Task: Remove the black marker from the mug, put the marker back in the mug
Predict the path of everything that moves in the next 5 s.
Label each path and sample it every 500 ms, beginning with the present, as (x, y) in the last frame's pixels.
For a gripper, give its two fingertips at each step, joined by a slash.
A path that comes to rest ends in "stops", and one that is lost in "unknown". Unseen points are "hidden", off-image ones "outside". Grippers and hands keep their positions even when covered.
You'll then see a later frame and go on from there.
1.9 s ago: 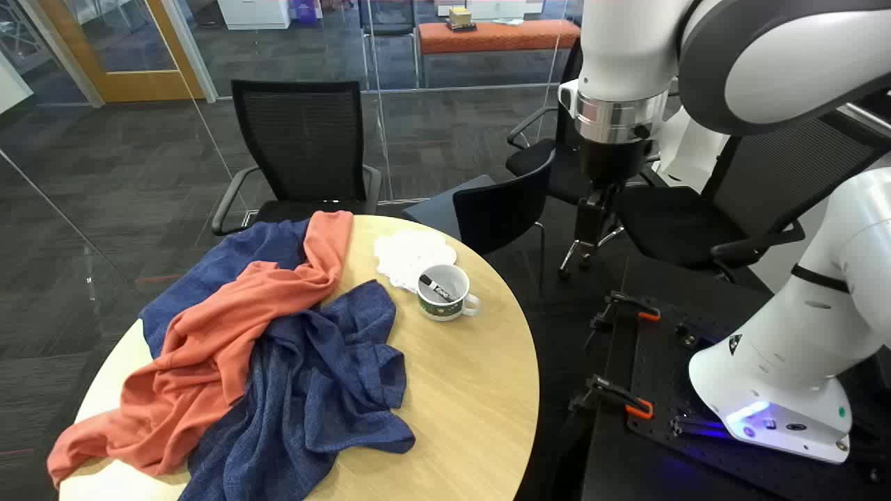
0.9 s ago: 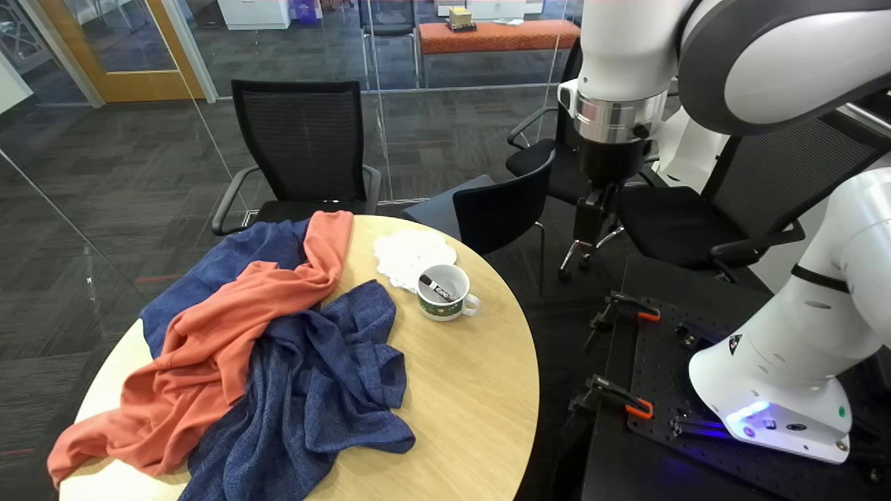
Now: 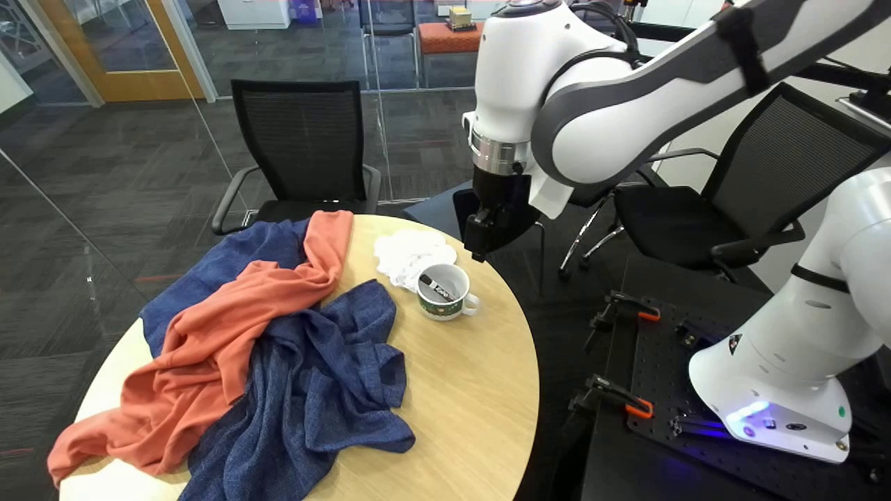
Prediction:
black marker: (437, 288) (437, 288) (437, 288) (437, 288) (437, 288) (437, 288) (437, 288) (437, 288) (438, 279) (440, 267) (441, 256)
gripper: (499, 225)/(478, 257) (480, 237)/(461, 267) (477, 237)/(458, 268) (462, 251)/(442, 280) (458, 259)/(437, 285) (452, 268)/(438, 286) (451, 274)/(438, 290) (446, 278)/(435, 292) (438, 286)/(434, 291) (436, 266)/(432, 271) (437, 253)/(433, 259)

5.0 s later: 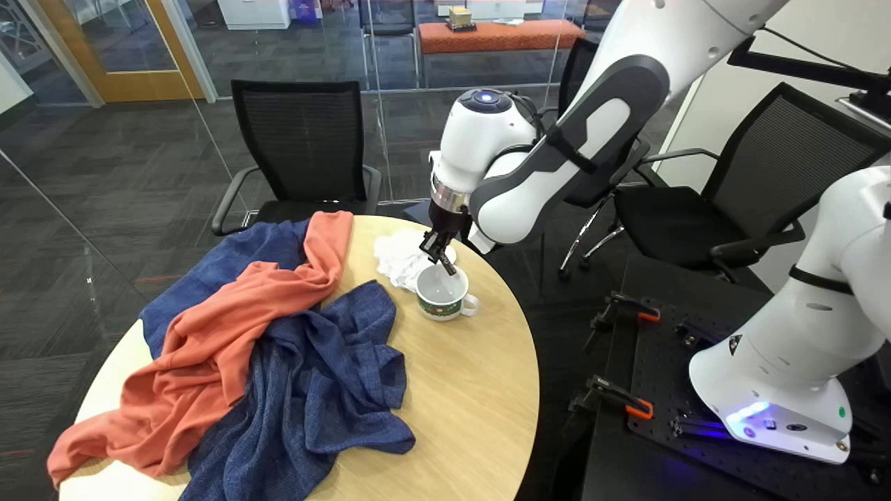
black marker: (441, 256) (456, 290) (471, 335) (477, 372) (464, 392) (452, 399) stops
gripper: (437, 253)/(433, 259) (452, 290)/(449, 297) (473, 334)/(472, 343) (470, 371)/(471, 381) (458, 389)/(459, 399) (445, 378)/(449, 410) (438, 367)/(444, 413) (442, 365)/(447, 411) stops

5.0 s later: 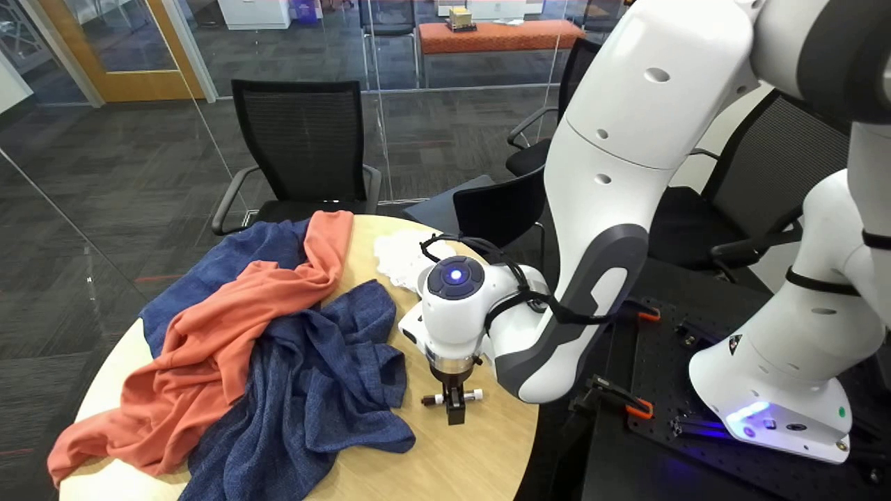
black marker: (452, 398) (452, 400) (452, 400) (451, 393) (435, 364) (423, 319) (427, 293) (428, 289) (419, 280) (415, 260) (411, 256)
gripper: (446, 369)/(452, 413) (441, 372)/(446, 415) (439, 377)/(444, 414) (439, 389)/(441, 401) (424, 365)/(423, 374) (409, 310)/(407, 318) (416, 280)/(413, 288) (418, 283)/(415, 291) (410, 271)/(405, 278) (409, 251)/(404, 258) (404, 245)/(397, 252)

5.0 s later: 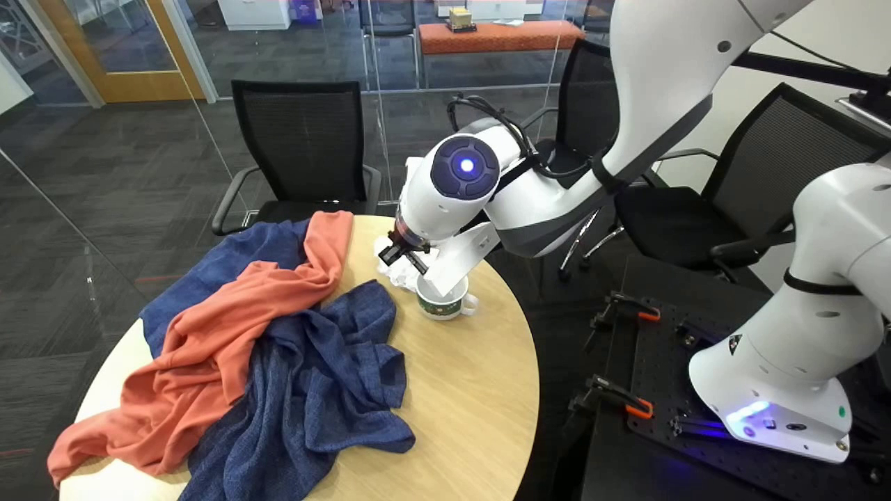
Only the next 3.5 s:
gripper: (404, 245)/(397, 252) (405, 240)/(397, 245) (409, 234)/(401, 238) (418, 229)/(409, 232) (428, 232)/(420, 234) (436, 244)/(428, 246) (439, 259)/(432, 262) (448, 265)/(430, 271)

